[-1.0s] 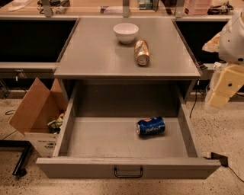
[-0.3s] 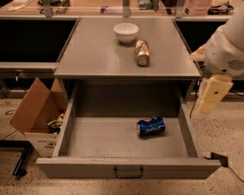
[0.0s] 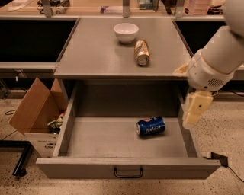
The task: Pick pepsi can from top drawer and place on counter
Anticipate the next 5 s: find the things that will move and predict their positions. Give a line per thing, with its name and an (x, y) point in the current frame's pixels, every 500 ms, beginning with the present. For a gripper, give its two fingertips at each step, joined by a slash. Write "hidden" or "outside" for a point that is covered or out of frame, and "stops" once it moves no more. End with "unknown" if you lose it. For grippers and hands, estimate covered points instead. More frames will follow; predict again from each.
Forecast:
blue Pepsi can: (151, 126) (151, 126) (151, 126) (151, 126) (151, 126) (151, 126) (151, 126) (151, 127) (153, 125) (161, 116) (167, 102)
robot gripper with yellow fingers: (173, 73)/(187, 127) (162, 88)/(178, 137) (158, 94)/(172, 141) (155, 102)/(165, 145) (155, 105)/(162, 145) (155, 108)/(160, 145) (157, 112)/(158, 140) (159, 117)/(159, 135) (161, 115)/(161, 132) (170, 106)/(169, 123) (176, 93)/(174, 111)

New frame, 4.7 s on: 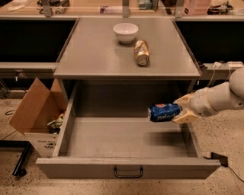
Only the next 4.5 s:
blue Pepsi can: (164, 113) (169, 97) (173, 80) (176, 64) (177, 45) (174, 45) (170, 45) (168, 46) (167, 48) (166, 50)
robot gripper with yellow fingers: (173, 103)/(172, 121) (178, 88)/(175, 106) (182, 73)/(179, 91) (185, 58)/(180, 75) (186, 44)/(180, 59) (181, 45)/(176, 58) (177, 46)/(172, 57) (174, 46)/(169, 57) (173, 45)/(166, 60) (172, 45)/(165, 62)

